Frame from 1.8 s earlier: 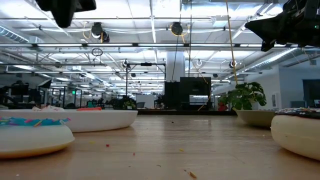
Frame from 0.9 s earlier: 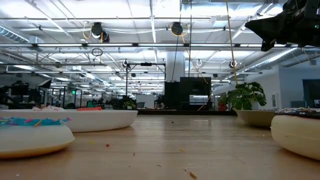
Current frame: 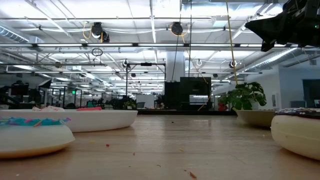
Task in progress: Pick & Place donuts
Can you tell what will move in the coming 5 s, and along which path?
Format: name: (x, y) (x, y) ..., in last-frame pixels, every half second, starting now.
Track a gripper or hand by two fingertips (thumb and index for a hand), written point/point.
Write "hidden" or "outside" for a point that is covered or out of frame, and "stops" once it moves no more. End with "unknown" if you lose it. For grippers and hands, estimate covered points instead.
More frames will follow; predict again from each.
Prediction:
blue frosted donut with sprinkles: (27, 138) (27, 138) (27, 138) (27, 138) (27, 138) (27, 138) (27, 138) (27, 138) (41, 136) stops
robot's right gripper: (248, 25)/(248, 25) (248, 24)/(248, 24) (248, 27)/(248, 27) (251, 23)/(251, 23) (251, 22)/(251, 22) stops

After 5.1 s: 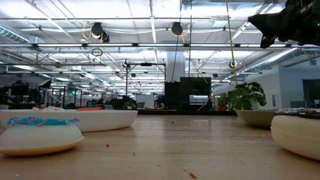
dark frosted donut: hidden hidden hidden (82, 1) (110, 21) (114, 66) (110, 87) (115, 97) (114, 103) (112, 110) (111, 117)
hand on the left: outside outside outside outside outside (299, 100)/(297, 102) outside (210, 102)/(207, 105) (182, 102)/(180, 104) (163, 102)/(162, 103) outside
hand on the right: outside outside outside outside outside outside (274, 91)/(273, 94) (232, 92)/(230, 95) (203, 91)/(202, 94) (184, 89)/(182, 93) (173, 88)/(172, 92)
robot's left gripper: outside outside outside (72, 4)/outside (116, 34)/(117, 28) (120, 81)/(120, 79) (116, 99)/(115, 98) (118, 104)/(118, 103) (119, 109)/(118, 110) (115, 117)/(111, 119) (116, 118)/(110, 121)

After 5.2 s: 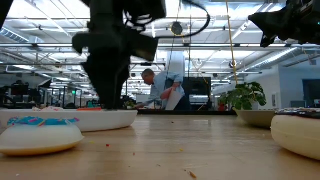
blue frosted donut with sprinkles: (41, 136) (41, 136) (41, 136) (41, 136) (41, 136) (41, 136) (41, 136) (41, 136) (41, 136) (41, 136) (40, 129)
hand on the right: (171, 87)/(171, 91) (176, 89)/(176, 92) (198, 90)/(197, 93) outside outside outside outside outside outside outside outside
robot's left gripper: (119, 112)/(113, 112) (124, 52)/(119, 43) (100, 30)/(99, 29) (111, 24)/(110, 23) (114, 25)/(113, 24) (84, 15)/(84, 15) (88, 18)/(83, 10) (71, 72)/(9, 41) (87, 102)/(4, 89) (79, 145)/outside (67, 148)/(7, 166)

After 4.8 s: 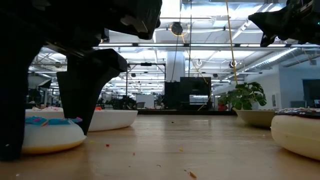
blue frosted donut with sprinkles: (44, 136) (35, 120) (66, 8) (82, 0) (84, 0) (99, 0) (108, 26) (102, 64) (82, 70) (82, 99) (81, 114)
robot's left gripper: (74, 146)/outside (51, 137)/(16, 140) (74, 27)/(53, 13) (85, 2)/outside (87, 2)/outside (91, 3)/outside (128, 26)/(122, 21) (106, 83)/(99, 82) (89, 80)/(86, 79) (90, 109)/(85, 110) (86, 127)/(78, 130)

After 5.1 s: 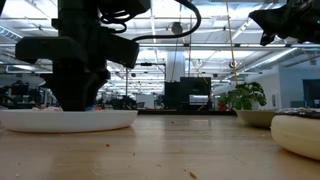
robot's left gripper: (86, 125)/(78, 129) (96, 103)/(82, 101) (77, 76)/(59, 67) outside (68, 2)/(68, 2) (66, 34)/(66, 34) (74, 46)/(73, 46) (74, 48)/(73, 47) (75, 44)/(73, 44) (76, 33)/(74, 33) (76, 32)/(74, 31)
robot's right gripper: (252, 14)/(252, 14) (252, 14)/(252, 14) (252, 15)/(252, 15) (251, 16)/(251, 16) (250, 18)/(250, 18) (245, 33)/(245, 33) (240, 29)/(240, 29) (236, 11)/(236, 11) (301, 1)/(301, 1) outside outside

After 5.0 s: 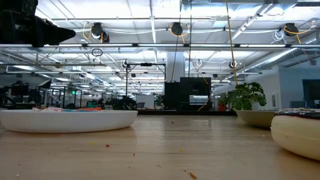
robot's left gripper: (76, 32)/(74, 31) (76, 34)/(74, 33) (76, 34)/(74, 33) (76, 34)/(74, 33) (76, 34)/(74, 33) (76, 34)/(74, 33) (76, 34)/(74, 33) (76, 34)/(74, 34) (76, 36)/(74, 36) (76, 36)/(74, 36) (75, 39)/(74, 39)
robot's right gripper: outside outside outside outside outside outside outside outside outside (275, 29)/(274, 30) (251, 40)/(251, 40)

